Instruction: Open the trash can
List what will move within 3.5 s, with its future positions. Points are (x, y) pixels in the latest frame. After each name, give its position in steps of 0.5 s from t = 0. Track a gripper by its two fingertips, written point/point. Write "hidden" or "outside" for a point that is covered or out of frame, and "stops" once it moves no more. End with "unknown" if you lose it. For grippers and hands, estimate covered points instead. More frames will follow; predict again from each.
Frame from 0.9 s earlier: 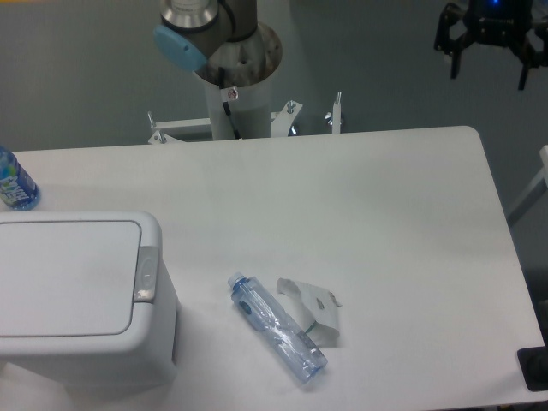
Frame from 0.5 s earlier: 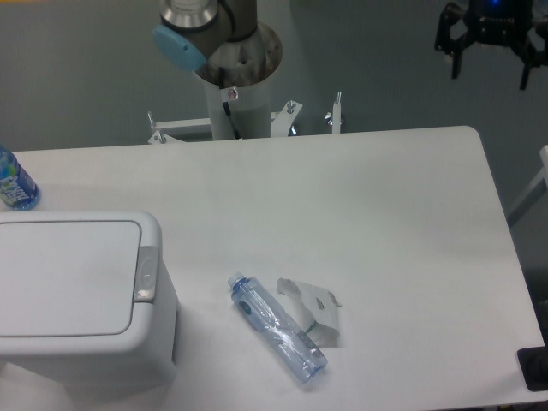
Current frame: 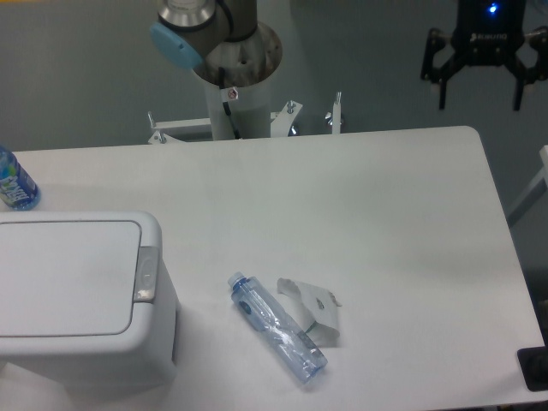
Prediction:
white trash can lid: (68, 278) (68, 278) (68, 278) (68, 278) (68, 278) (68, 278) (2, 235) hidden
gripper: (515, 108)/(445, 109) (417, 181)/(349, 180) (314, 263)/(245, 258) (253, 286)/(184, 278) (239, 287)/(171, 279) (225, 290)/(159, 281) (224, 291)/(158, 281) (228, 291)/(159, 281)

